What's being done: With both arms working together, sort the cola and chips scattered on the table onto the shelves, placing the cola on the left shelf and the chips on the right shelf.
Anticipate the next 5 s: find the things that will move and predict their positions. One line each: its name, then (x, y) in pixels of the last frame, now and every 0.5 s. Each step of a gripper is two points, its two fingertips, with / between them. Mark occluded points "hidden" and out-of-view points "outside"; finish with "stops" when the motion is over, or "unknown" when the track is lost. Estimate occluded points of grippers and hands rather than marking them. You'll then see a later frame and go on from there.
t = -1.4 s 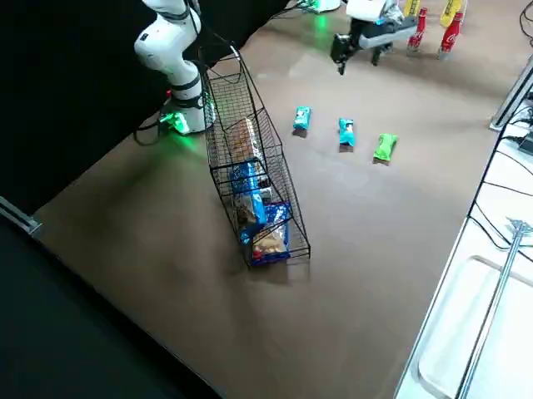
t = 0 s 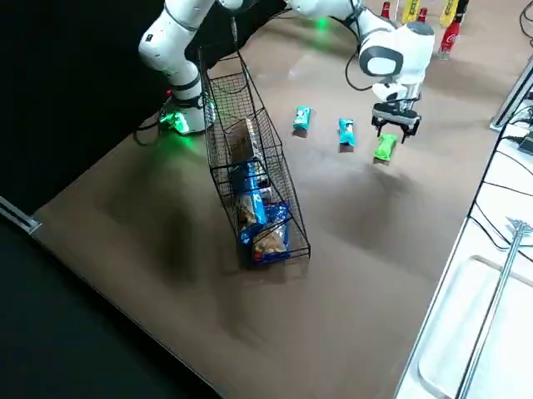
green chip bag: (386, 147) (385, 146) (385, 145) (381, 141) (362, 125) (320, 106) (274, 87) (254, 99) (242, 122) (239, 137) (238, 150)
robot's left gripper: (460, 19)/(464, 11) (456, 22)/(459, 14) (459, 18)/(461, 12) (459, 17)/(460, 12) (459, 17)/(459, 14) (467, 5)/(467, 1) outside outside outside outside outside
robot's right gripper: (380, 136)/(402, 141) (377, 141)/(398, 147) (376, 142)/(393, 147) (385, 142)/(391, 144) (360, 123)/(365, 126) (313, 85)/(319, 89) (272, 80)/(279, 84) (246, 96)/(254, 100) (235, 119)/(244, 122) (241, 131)/(254, 135) (239, 130)/(256, 135)

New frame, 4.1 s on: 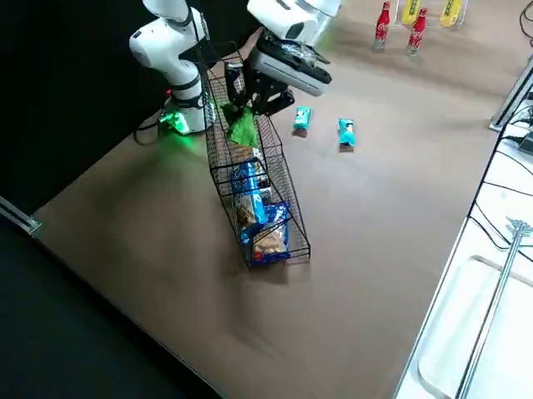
green chip bag: (241, 126) (239, 139) (238, 152) stops
blue chip bag: (346, 132) (346, 132) (346, 132) (346, 132) (346, 132) (346, 132) (346, 132) (346, 132) (346, 132) (346, 132) (337, 122)
robot's left gripper: outside outside outside outside outside outside outside outside outside outside (426, 5)/outside
robot's right gripper: (237, 121)/(246, 124) (240, 131)/(254, 136) (240, 127)/(257, 133) (277, 85)/(295, 88) (318, 70)/(340, 74) (328, 95)/(348, 100) (332, 108)/(353, 114) (339, 119)/(358, 125) (338, 126)/(356, 132) (340, 131)/(354, 135) (336, 128)/(340, 130)

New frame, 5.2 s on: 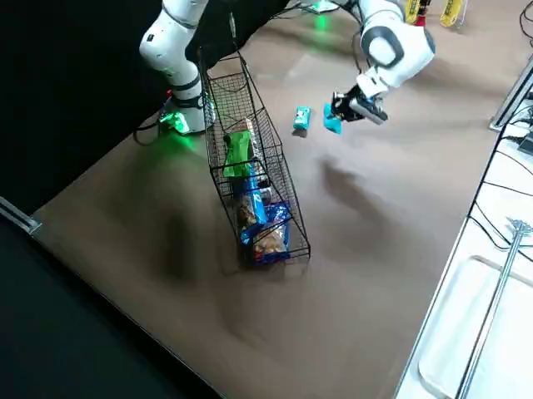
blue chip bag: (333, 118) (304, 101) (276, 84) (248, 70) (238, 97) (232, 111) stops
robot's left gripper: (422, 13)/(427, 4) (420, 16)/(423, 10) (421, 16)/(423, 11) (428, 10)/(429, 7) outside outside outside outside outside outside outside
robot's right gripper: (326, 118)/(330, 120) (294, 77)/(298, 80) (266, 60)/(271, 64) (243, 74)/(249, 78) (233, 86)/(242, 92) (236, 84)/(249, 91) (266, 50)/(284, 55) (288, 56)/(308, 62) (300, 77)/(320, 83) (303, 89)/(324, 95) (302, 103)/(320, 113)

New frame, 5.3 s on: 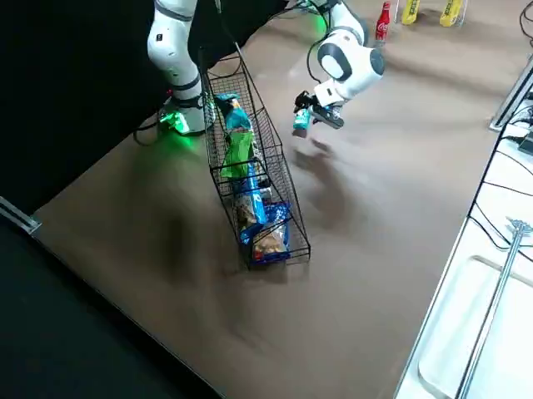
teal chip bag: (302, 118) (301, 118) (299, 117) (296, 117) (295, 103) (295, 86) (278, 74) (257, 64) (236, 53) (234, 71) (230, 82)
red cola bottle: (382, 26) (382, 26) (382, 26) (382, 26) hidden hidden hidden hidden (393, 19) hidden hidden
robot's left gripper: outside outside outside outside (389, 3)/outside (387, 9)/(394, 3) (383, 12)/(389, 6) (383, 12)/(386, 8) (393, 5)/(395, 2) outside outside
robot's right gripper: (296, 112)/(313, 122) (297, 108)/(314, 117) (290, 112)/(305, 121) (293, 116)/(300, 119) (297, 108)/(301, 111) (297, 87)/(301, 91) (273, 49)/(278, 53) (255, 38)/(261, 43) (236, 52)/(243, 55) (233, 71)/(240, 74) (228, 67)/(248, 77)

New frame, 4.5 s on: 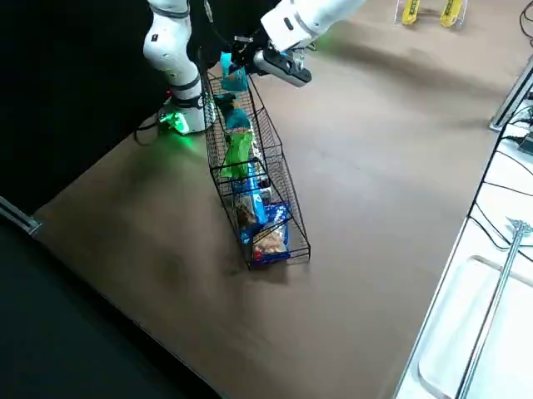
teal chip bag: (234, 72) (229, 82) (231, 83) (233, 83) stops
robot's right gripper: (233, 71)/(240, 75) (228, 67)/(248, 77) (240, 76)/(261, 77) (299, 81)/(320, 71) (317, 75)/(343, 59) (328, 64)/(352, 45) (334, 74)/(353, 49) (349, 58)/(364, 34) (341, 60)/(355, 38) (336, 60)/(350, 39) (330, 63)/(345, 43)

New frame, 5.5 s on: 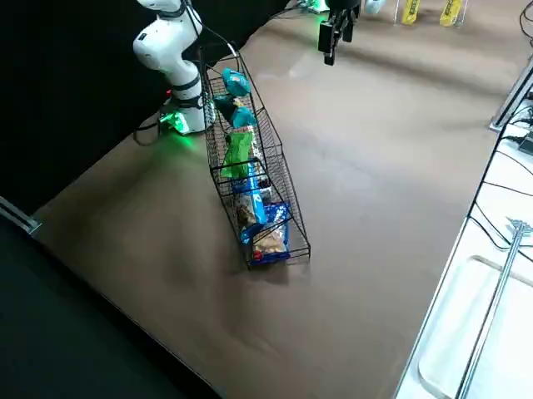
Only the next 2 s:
robot's right gripper: (330, 64)/(345, 42) (331, 62)/(347, 40) (327, 59)/(343, 37) (315, 52)/(331, 29) (316, 50)/(332, 28)

